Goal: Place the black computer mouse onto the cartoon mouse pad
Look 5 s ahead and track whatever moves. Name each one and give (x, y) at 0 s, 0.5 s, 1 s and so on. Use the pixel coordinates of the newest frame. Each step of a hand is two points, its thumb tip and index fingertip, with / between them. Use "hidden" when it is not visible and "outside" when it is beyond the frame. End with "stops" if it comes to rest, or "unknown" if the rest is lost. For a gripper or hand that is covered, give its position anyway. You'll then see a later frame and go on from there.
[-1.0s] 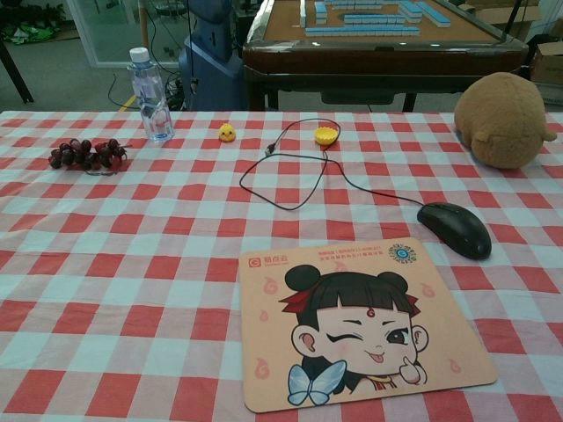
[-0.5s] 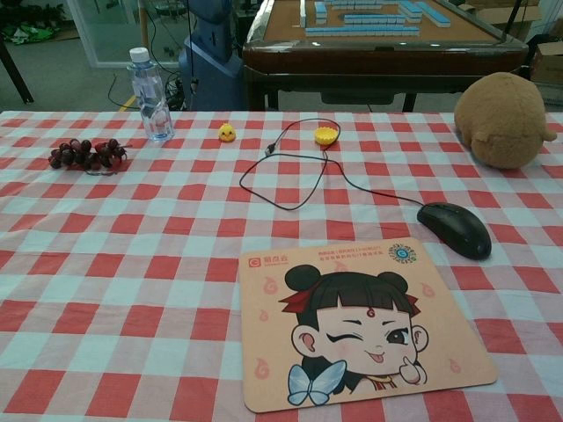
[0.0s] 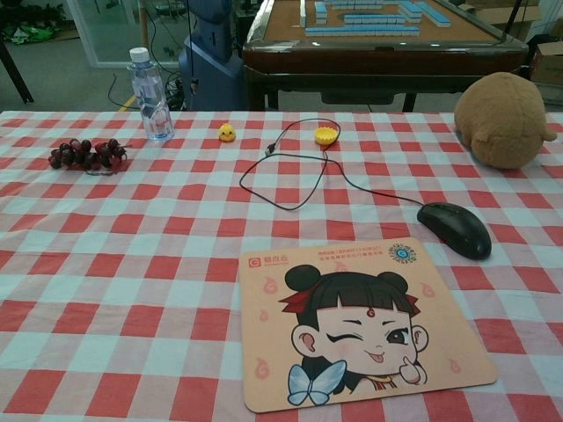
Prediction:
black computer mouse: (455, 229) (455, 229) (455, 229) (455, 229) (450, 230) (433, 231) (428, 231) stops
right robot hand: outside (561, 224)/(546, 193) (561, 230)/(530, 215) (552, 230)/(501, 223) (533, 236)/(485, 228) (508, 243)/(459, 234) (519, 246)/(459, 210) (525, 231)/(453, 173) (491, 208)/(425, 166) (477, 229)/(413, 191) (466, 238)/(404, 202)

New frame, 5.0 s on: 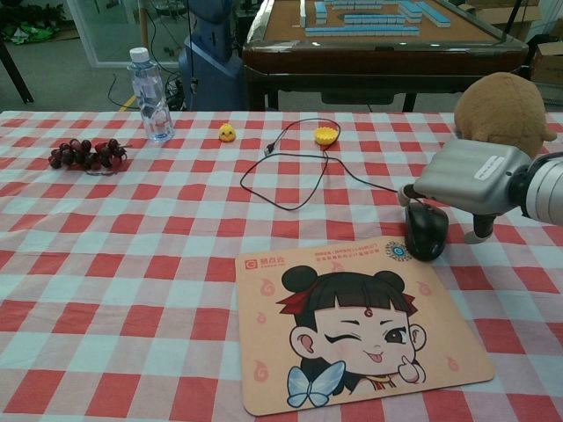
black computer mouse: (427, 231) (434, 232) (445, 229) (437, 218) (406, 232) (380, 256) (366, 290) (361, 308) stops
right robot hand: (466, 238)/(404, 202) (460, 244)/(408, 211) (467, 242)/(428, 214) (461, 229)/(421, 200) (432, 242)/(379, 216) (407, 267)/(348, 247) (394, 300)/(330, 285) (397, 317)/(307, 291) (431, 299)/(318, 252) (499, 253)/(420, 197) (548, 234)/(486, 163)

